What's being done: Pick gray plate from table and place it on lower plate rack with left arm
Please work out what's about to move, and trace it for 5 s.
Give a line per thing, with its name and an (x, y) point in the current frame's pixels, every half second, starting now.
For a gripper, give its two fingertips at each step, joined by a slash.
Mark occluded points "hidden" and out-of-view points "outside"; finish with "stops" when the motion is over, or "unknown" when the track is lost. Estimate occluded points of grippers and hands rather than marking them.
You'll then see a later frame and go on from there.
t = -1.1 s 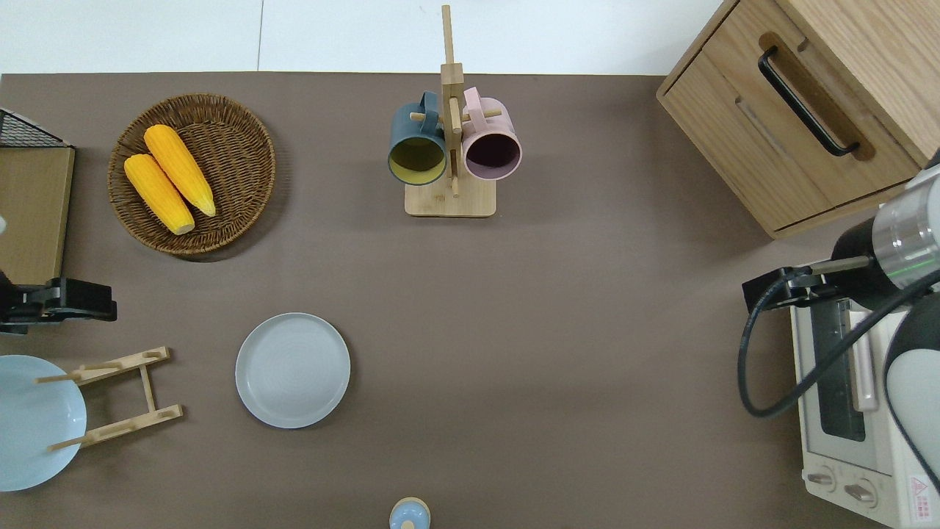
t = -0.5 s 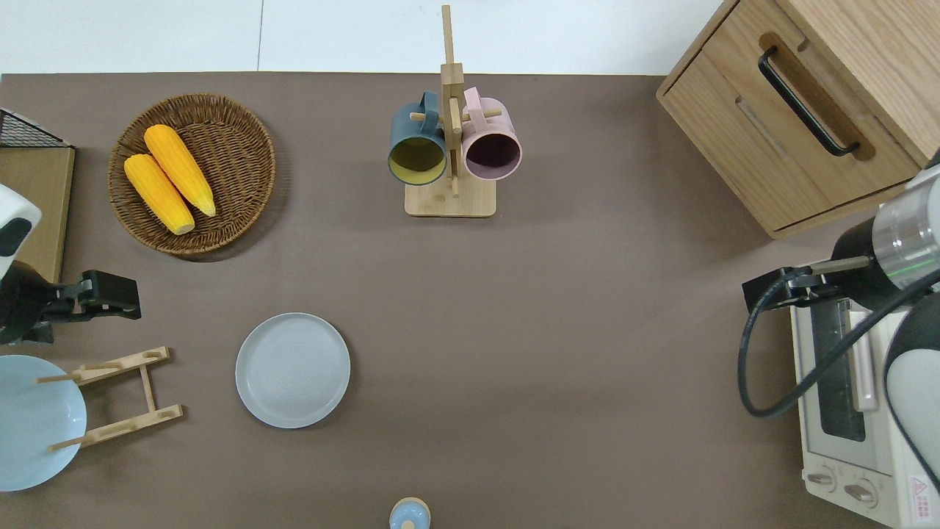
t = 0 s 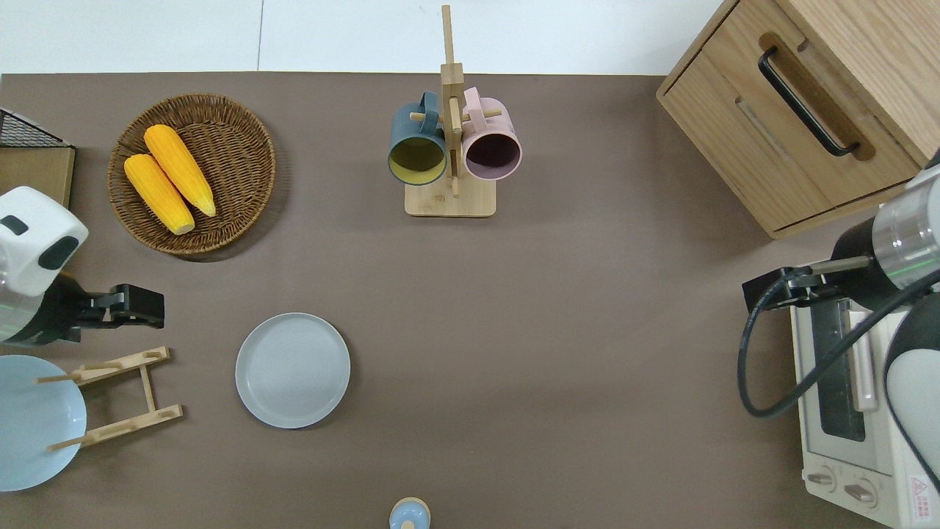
gray plate: (292, 370) (292, 370) (292, 370) (292, 370) (292, 369) (289, 360) (285, 351) (228, 333) (132, 367) (66, 402) (46, 400)
robot's left gripper: (159, 321)/(82, 335) (206, 331)/(140, 339) (234, 352)/(175, 358) (259, 363)/(204, 366) (265, 371)/(227, 373) (249, 373)/(246, 373) (237, 361)/(236, 361) (171, 344)/(169, 344) (56, 377)/(53, 377) outside outside

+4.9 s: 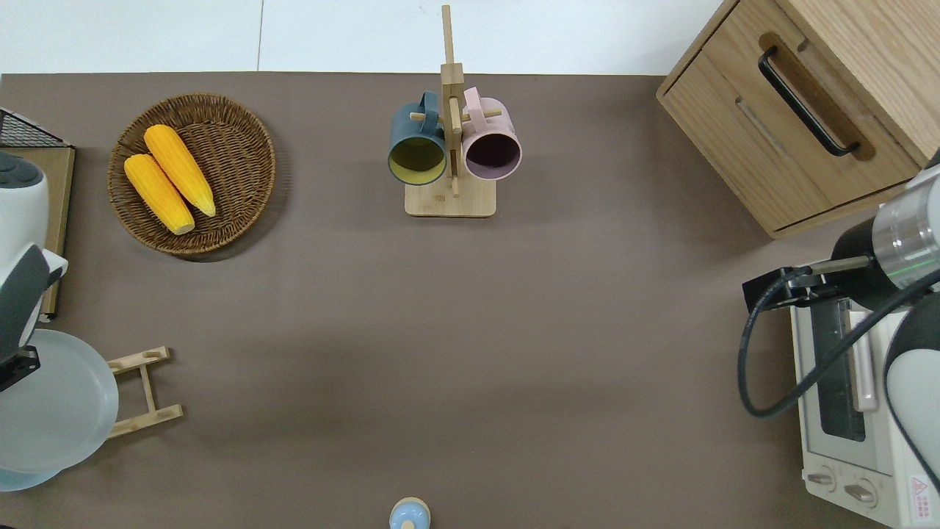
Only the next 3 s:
gray plate: (37, 401) (70, 399) (93, 398) (104, 395) stops
robot's left gripper: outside (1, 407)/outside (34, 404)/(31, 404) (73, 396)/(22, 403) (127, 375)/(47, 390) (139, 337)/(51, 367) (83, 356)/outside

